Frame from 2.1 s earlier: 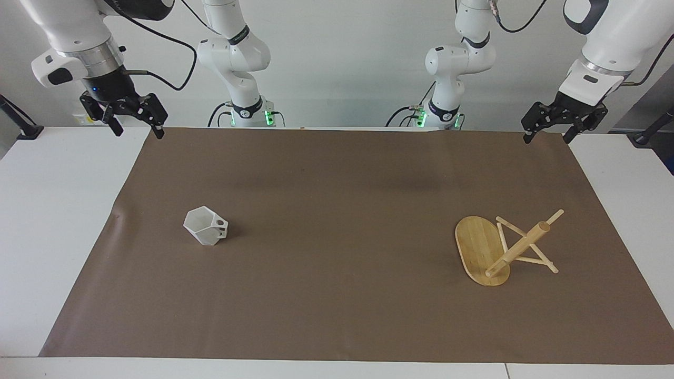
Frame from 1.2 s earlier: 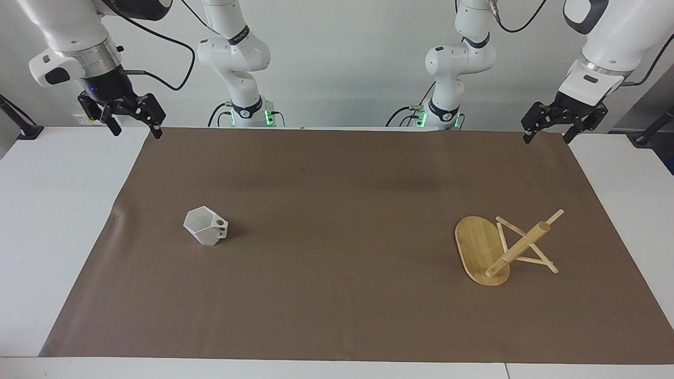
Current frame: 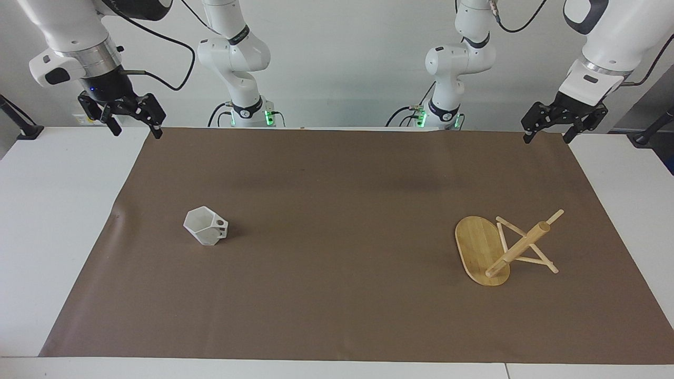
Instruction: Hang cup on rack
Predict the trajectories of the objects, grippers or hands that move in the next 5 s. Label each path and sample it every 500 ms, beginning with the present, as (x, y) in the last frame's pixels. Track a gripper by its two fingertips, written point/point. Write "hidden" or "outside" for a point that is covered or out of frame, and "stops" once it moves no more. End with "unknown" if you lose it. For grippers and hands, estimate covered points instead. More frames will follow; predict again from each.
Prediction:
robot's right gripper: (119, 133)/(157, 136) (119, 133)/(157, 136) (119, 133)/(157, 136) (119, 133)/(157, 136) (119, 133)/(157, 136) (119, 133)/(157, 136) (119, 133)/(157, 136) (119, 133)/(157, 136) (119, 134)/(157, 136) (113, 149)/(152, 151) (125, 175)/(162, 176)

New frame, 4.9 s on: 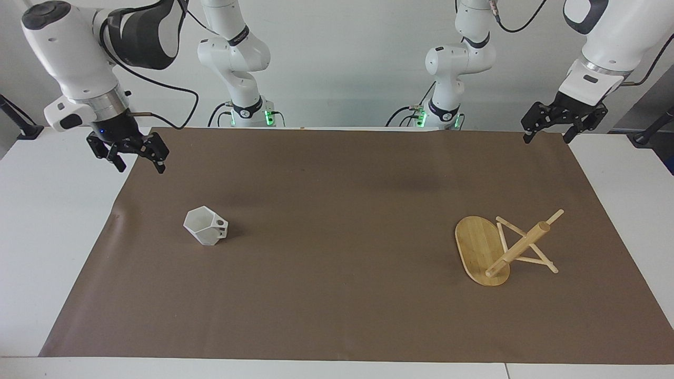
robot's left gripper: (529, 140)/(566, 139) (529, 140)/(566, 139) (529, 140)/(566, 139) (529, 140)/(566, 139) (528, 139)/(566, 138) (530, 136)/(568, 136) (532, 140)/(570, 140) (526, 153)/(559, 150) (520, 153)/(546, 143) (512, 152)/(530, 136) (498, 149)/(504, 127)
robot's right gripper: (124, 170)/(161, 172) (132, 205)/(167, 207) (146, 223)/(179, 225) (158, 223)/(190, 223) (165, 221)/(195, 221) (172, 221)/(196, 221) (176, 221)/(195, 222) (179, 221)/(193, 221) (184, 221)/(189, 221) (185, 221)/(187, 221) (189, 223)/(191, 223)

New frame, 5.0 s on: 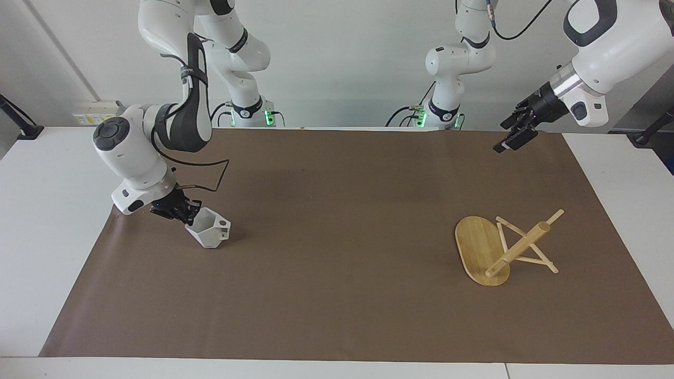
white hexagonal cup: (209, 227) (238, 224) (293, 211) (347, 193) (390, 174) (405, 162) (405, 162) (405, 162) (404, 162) (406, 164) (418, 176)
robot's left gripper: (497, 149)/(504, 127) (497, 149)/(491, 123) (484, 159)/(470, 132) (447, 170)/(434, 143) (427, 176)/(416, 150) (428, 190)/(416, 164) (424, 190)/(413, 164) (417, 187)/(410, 168) (415, 186)/(409, 168) (415, 187)/(409, 168) (435, 196)/(424, 175)
robot's right gripper: (190, 223)/(191, 223) (218, 220)/(219, 220) (271, 210)/(272, 209) (323, 193)/(324, 192) (367, 174)/(368, 173) (382, 164)/(384, 163) (382, 164)/(383, 163) (380, 164)/(381, 164) (375, 166)/(388, 157) (362, 172)/(385, 156) (355, 174)/(383, 156)

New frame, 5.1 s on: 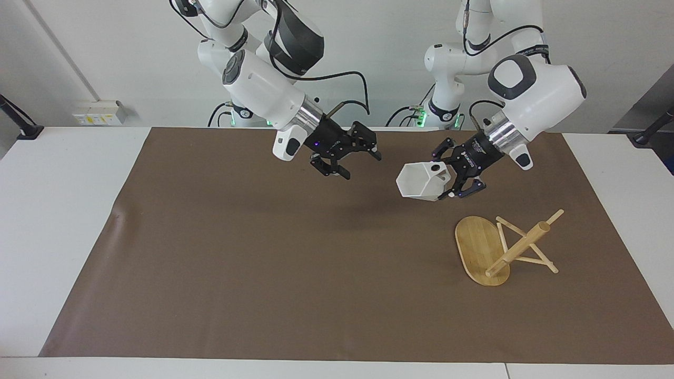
white hexagonal cup: (423, 181) (443, 203) (451, 211) (469, 218) (475, 222) (478, 225) (478, 228) (480, 231) (484, 233) (487, 235) (493, 237)
robot's left gripper: (440, 198)/(427, 177) (459, 209)/(440, 190) (463, 212)/(443, 196) (477, 217)/(455, 204) (482, 221)/(459, 209) (485, 223)/(462, 212) (484, 227)/(461, 217) (488, 229)/(464, 218) (491, 231)/(467, 221) (493, 234)/(469, 223) (498, 235)/(474, 225)
robot's right gripper: (349, 177)/(378, 159) (274, 196)/(306, 185) (202, 205)/(238, 202) (153, 193)/(189, 192) (152, 171)/(186, 170) (151, 160)/(185, 159) (143, 156)/(178, 156) (144, 146)/(179, 147) (145, 147)/(179, 148) (138, 153)/(175, 154) (138, 154)/(175, 154)

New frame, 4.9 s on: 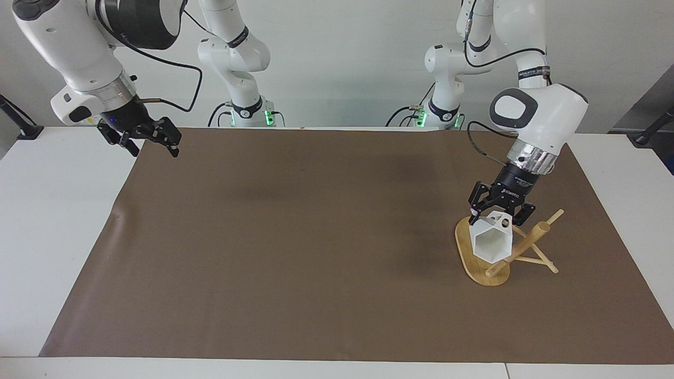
robot's left gripper: (497, 234)/(474, 225) (501, 235)/(477, 227) (513, 235)/(481, 224) (508, 229)/(476, 217) (521, 208)/(486, 194) (538, 189)/(503, 171) (548, 171)/(527, 148) (539, 160)/(548, 143) (530, 149)/(564, 143) (524, 145)/(561, 143) (525, 142)/(560, 140)

